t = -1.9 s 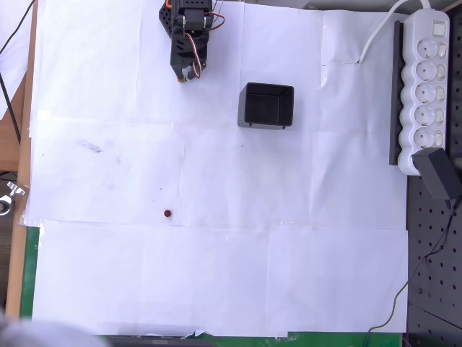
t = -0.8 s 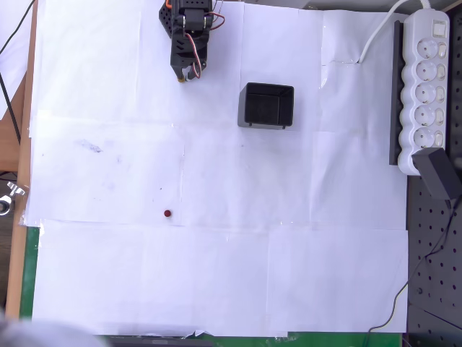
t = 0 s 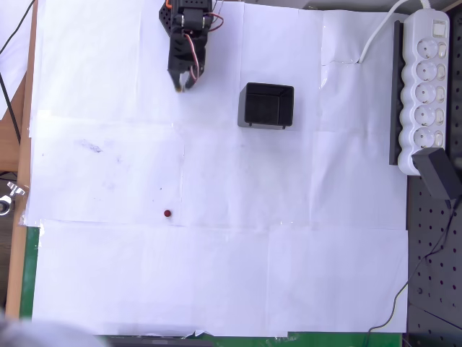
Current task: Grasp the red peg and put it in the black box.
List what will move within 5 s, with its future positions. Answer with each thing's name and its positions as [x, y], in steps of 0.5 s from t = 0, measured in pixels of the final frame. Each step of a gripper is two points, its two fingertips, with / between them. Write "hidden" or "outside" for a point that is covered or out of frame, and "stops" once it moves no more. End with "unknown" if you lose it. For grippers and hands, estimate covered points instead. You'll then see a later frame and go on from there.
black robot gripper: [179, 91]/[186, 90] [172, 117]/[178, 117] [163, 148]/[170, 149] [155, 175]/[166, 177] [156, 188]/[182, 192] [159, 198]/[190, 201] [157, 207]/[190, 209] [156, 212]/[189, 214] [156, 213]/[189, 215] [156, 213]/[184, 215] [156, 213]/[178, 215]

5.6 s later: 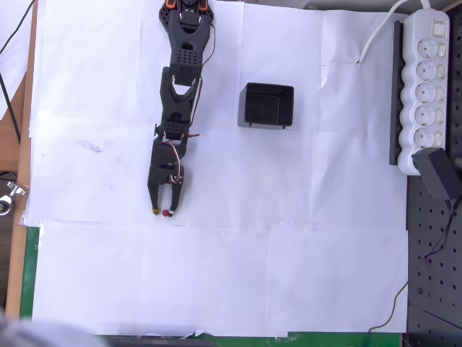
red peg: [165, 213] [157, 198] [149, 183] [199, 149] [249, 116] [272, 106] [261, 118] [251, 120] hidden [250, 122] [250, 122]
black robot gripper: [156, 213]/[170, 215] [150, 197]/[161, 200] [144, 181]/[153, 184] [193, 150]/[203, 149] [242, 118]/[253, 114] [265, 109]/[276, 104] [272, 110]/[289, 101] [266, 116]/[284, 108] [228, 116]/[237, 113] [189, 101]/[195, 100] [183, 91]/[189, 90]

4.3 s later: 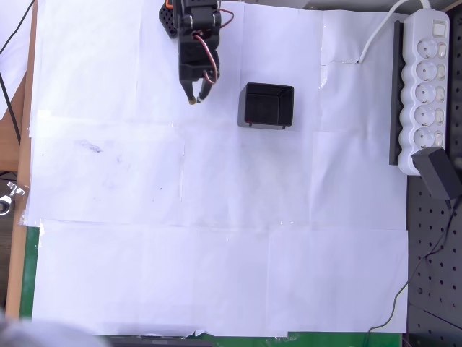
black robot gripper: [192, 103]/[199, 102] [183, 98]/[190, 97] [182, 82]/[188, 80] stops

